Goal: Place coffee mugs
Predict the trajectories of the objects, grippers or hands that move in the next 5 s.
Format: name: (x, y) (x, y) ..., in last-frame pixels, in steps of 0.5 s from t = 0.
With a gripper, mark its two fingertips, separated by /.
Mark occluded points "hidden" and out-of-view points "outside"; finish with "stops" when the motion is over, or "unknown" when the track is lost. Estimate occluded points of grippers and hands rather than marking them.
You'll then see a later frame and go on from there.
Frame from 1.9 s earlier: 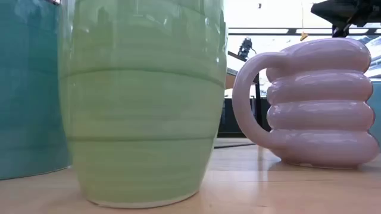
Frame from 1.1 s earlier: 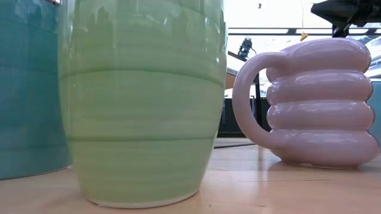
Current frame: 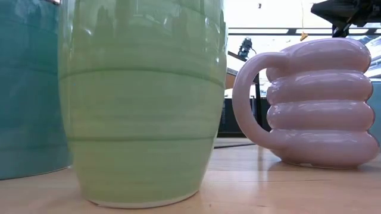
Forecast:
robot's left gripper: (89, 12)/(89, 12) outside outside outside outside (118, 0)/outside (118, 3)/outside (118, 2)/outside (118, 1)/outside (118, 1)/outside outside
robot's right gripper: (311, 9)/(311, 10) (312, 3)/(311, 4) (309, 4)/(309, 5) outside (298, 26)/(296, 31) (307, 49)/(301, 54) (340, 62)/(328, 65) (370, 85)/(352, 87) (351, 108)/(344, 108) (337, 111)/(336, 111) (299, 82)/(299, 82)

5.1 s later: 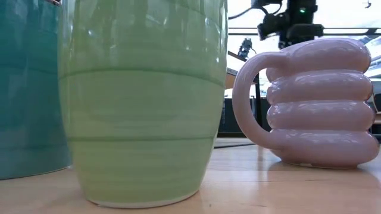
light blue mug: hidden (255, 51) hidden (215, 52) (215, 51) (214, 55) (214, 55) (214, 55) (215, 55) stops
robot's left gripper: outside outside (116, 12)/(115, 7) stops
robot's right gripper: (290, 76)/(289, 76) (253, 44)/(253, 44) (213, 39)/(213, 40) (215, 42)/(215, 43) (218, 48)/(218, 49) (214, 48)/(213, 51) (224, 24)/(221, 28) (231, 26)/(224, 28) (234, 49)/(226, 49) (227, 47)/(226, 47) (224, 43)/(223, 43)

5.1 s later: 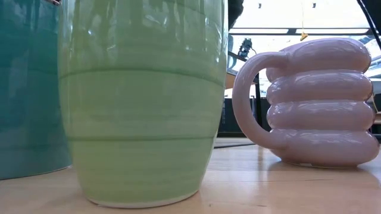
robot's right gripper: (219, 40)/(218, 41) (215, 40)/(214, 42) (208, 40)/(206, 42) (215, 40)/(211, 41) (222, 41)/(213, 42) (219, 45)/(211, 44) (210, 46)/(203, 44) (210, 47)/(201, 45) (210, 50)/(201, 47) (204, 60)/(196, 57) (199, 59)/(192, 56)

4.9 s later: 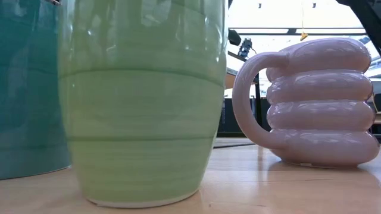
robot's left gripper: (113, 16)/(113, 11) (113, 16)/(113, 11) (113, 15)/(113, 11) (113, 16)/(113, 11) (113, 16)/(113, 11) (118, 21)/(119, 18) (131, 50)/(134, 48) (141, 73)/(147, 71) (144, 78)/(151, 77) (143, 77)/(150, 76) (139, 78)/(146, 78)
robot's right gripper: (200, 59)/(193, 56) (194, 58)/(187, 54) (190, 62)/(184, 58) (185, 62)/(179, 58) (178, 58)/(174, 55) (178, 58)/(174, 55) (178, 58)/(175, 55) (177, 57)/(175, 55) (177, 57)/(175, 54) (173, 60)/(171, 57) (171, 61)/(169, 58)

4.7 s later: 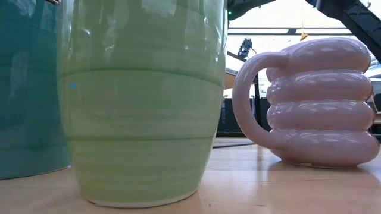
robot's right gripper: (170, 60)/(169, 57) (172, 63)/(171, 60) (176, 66)/(175, 63) (178, 68)/(177, 65) (178, 67)/(177, 65) (176, 65)/(175, 62) (173, 69)/(172, 66) (173, 68)/(173, 65) (176, 69)/(175, 66) (178, 73)/(177, 70) (176, 73)/(176, 70)

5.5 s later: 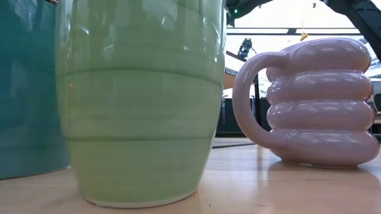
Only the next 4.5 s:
robot's left gripper: (136, 74)/(140, 72) (133, 69)/(134, 62) (117, 57)/(116, 47) (108, 46)/(102, 36) (99, 65)/(77, 65) (102, 90)/(80, 94) (79, 95)/(78, 95) (76, 79)/(75, 78) (87, 92)/(87, 92) (91, 101)/(92, 101)
robot's right gripper: (187, 65)/(187, 62) (194, 53)/(195, 51) (194, 39)/(195, 40) (194, 37)/(195, 37) (192, 33)/(192, 33) (190, 33)/(190, 32) (191, 33)/(191, 33) (193, 35)/(193, 35) stops

